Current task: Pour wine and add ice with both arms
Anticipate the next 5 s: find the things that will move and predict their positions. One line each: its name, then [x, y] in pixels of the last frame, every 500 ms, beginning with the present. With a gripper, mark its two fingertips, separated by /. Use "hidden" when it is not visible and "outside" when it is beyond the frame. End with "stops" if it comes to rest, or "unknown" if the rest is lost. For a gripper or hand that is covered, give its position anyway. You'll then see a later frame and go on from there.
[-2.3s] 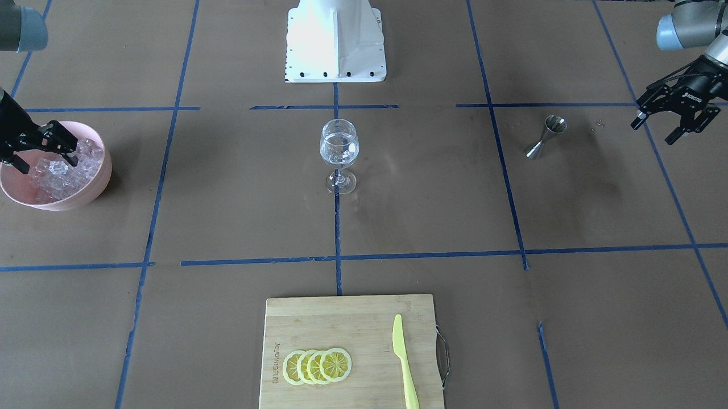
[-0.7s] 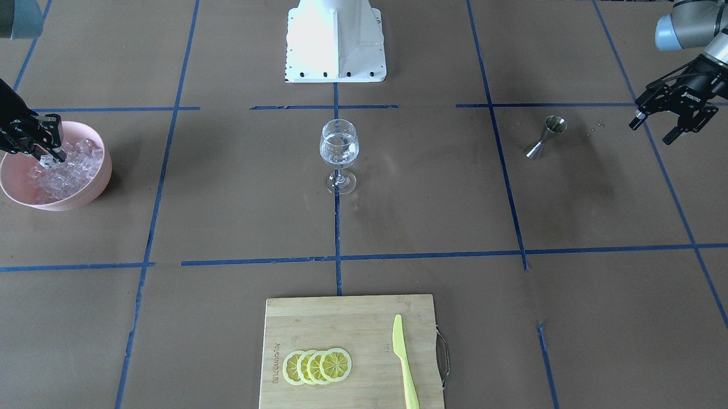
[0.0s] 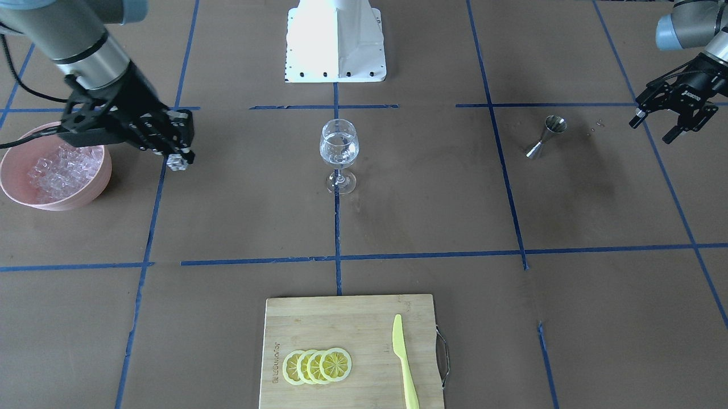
clear ice cube: [177, 162] [229, 148] [281, 134] [333, 119] [336, 134] [339, 147] stops
robot's left gripper: [665, 142]/[633, 127] [664, 142]/[632, 128] [663, 143]/[632, 128] [663, 143]/[632, 129] [663, 143]/[632, 129] [665, 143]/[633, 129] [682, 145]/[648, 131] outside/[691, 142] outside/[716, 136] outside outside
robot's right gripper: [184, 162]/[171, 163] [307, 133]/[294, 134] [337, 128]/[324, 128] [345, 121]/[332, 121] [357, 117]/[325, 117] [300, 112]/[262, 112] [149, 142]/[103, 143] outside outside outside outside

